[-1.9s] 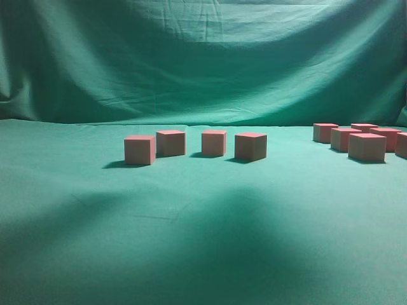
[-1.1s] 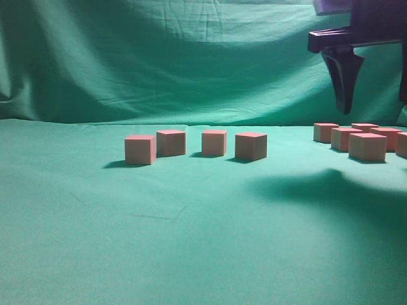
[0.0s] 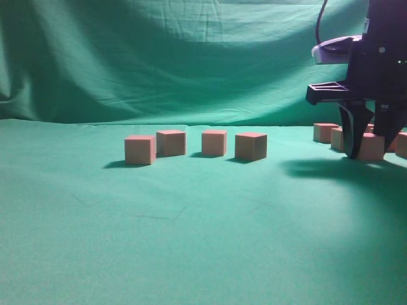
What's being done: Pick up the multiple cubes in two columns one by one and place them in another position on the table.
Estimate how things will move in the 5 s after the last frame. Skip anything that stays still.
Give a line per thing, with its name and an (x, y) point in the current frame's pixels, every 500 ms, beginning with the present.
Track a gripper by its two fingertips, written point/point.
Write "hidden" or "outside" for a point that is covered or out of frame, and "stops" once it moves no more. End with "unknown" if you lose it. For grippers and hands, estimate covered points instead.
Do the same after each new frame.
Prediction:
pink cube: (367, 147) (338, 69) (273, 48) (190, 100) (161, 130) (164, 147) (164, 156) stops
black robot gripper: (352, 158)/(385, 151) (320, 82)/(357, 75) (253, 63)/(292, 54) (169, 114)/(207, 107) (143, 144)/(179, 137) (149, 161)/(181, 153) (146, 168)/(185, 159) (131, 161)/(197, 147) (114, 88)/(188, 85) outside outside

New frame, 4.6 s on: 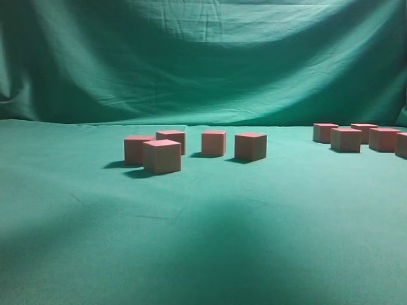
pink cube: (405, 146) (405, 146) (405, 146) (405, 146) hidden (300, 65) (231, 115) (194, 154) (194, 162) stops
black robot gripper: outside outside (397, 154)/(406, 149) (399, 136)/(406, 130) (367, 86)/(383, 81) (286, 79)/(319, 75) (221, 131)/(249, 124) (189, 172)/(213, 160) (193, 181)/(215, 167) (193, 180)/(214, 165) (188, 185)/(222, 158)

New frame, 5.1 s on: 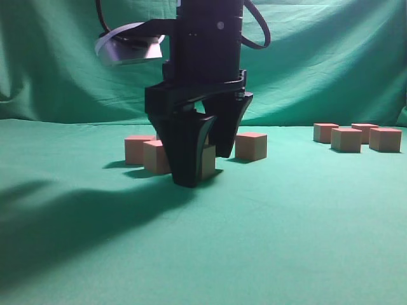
pink cube: (346, 140) (346, 140) (346, 140) (346, 140) (346, 140) (346, 140) (345, 136) (341, 125) (341, 67) (332, 34) (294, 75)
black robot gripper: (187, 186)/(224, 157) (165, 123)/(209, 108) (214, 51)/(264, 45) (326, 49)/(380, 45) (321, 84)/(374, 78) (316, 118)/(368, 112) (315, 139)/(362, 132) (321, 132)/(355, 125) (324, 78)/(357, 68) (307, 50)/(352, 34) (267, 91)/(316, 75)

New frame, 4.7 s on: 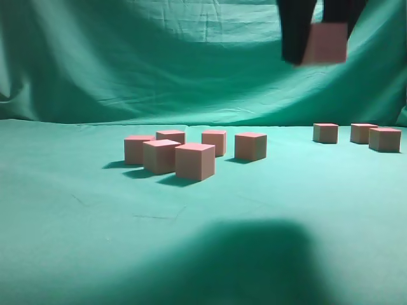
pink cube: (322, 44) (273, 98) (236, 143) (237, 157) (238, 171) stops
pink cube: (385, 139) (385, 139) (385, 139) (385, 139) (385, 139) (385, 139) (385, 139) (385, 139) (385, 139) (385, 139) (386, 94)
black robot gripper: (293, 64)/(344, 44) (246, 113)/(295, 99) (211, 155)/(257, 144) (213, 170)/(256, 157) (213, 185)/(257, 169) (177, 172)/(272, 158) (229, 76)/(293, 48) (319, 87)/(361, 72) (375, 110)/(406, 104) (367, 141)/(405, 138) (373, 97)/(403, 94)

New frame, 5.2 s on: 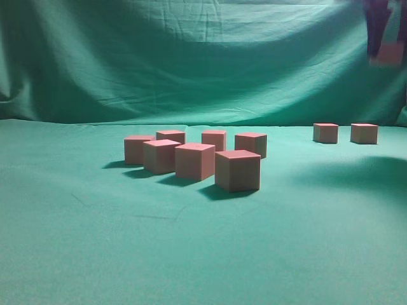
pink cube: (386, 55) hidden hidden hidden (246, 114) (239, 151) (237, 176) (240, 185) stops
black robot gripper: (373, 58)/(403, 53) outside outside outside (222, 118)/(273, 110) (219, 157)/(264, 144) (219, 184)/(260, 167) (221, 194)/(261, 174) (212, 182)/(268, 165) (220, 148)/(293, 136) (268, 115)/(330, 107)

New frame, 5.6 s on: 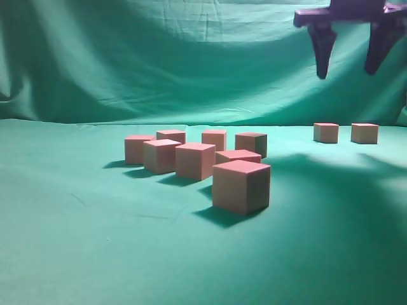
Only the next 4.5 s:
pink cube: (326, 133) (326, 133) (326, 133) (325, 125) (317, 96) (303, 57) (288, 17) (235, 45) (168, 122) (143, 152)
black robot gripper: (322, 78)/(371, 74) (301, 120)/(341, 116) (302, 131)/(338, 128) (311, 130)/(339, 126) (310, 117)/(335, 111) outside outside (202, 57)/(252, 36) (133, 143)/(186, 113) (112, 172)/(160, 143)

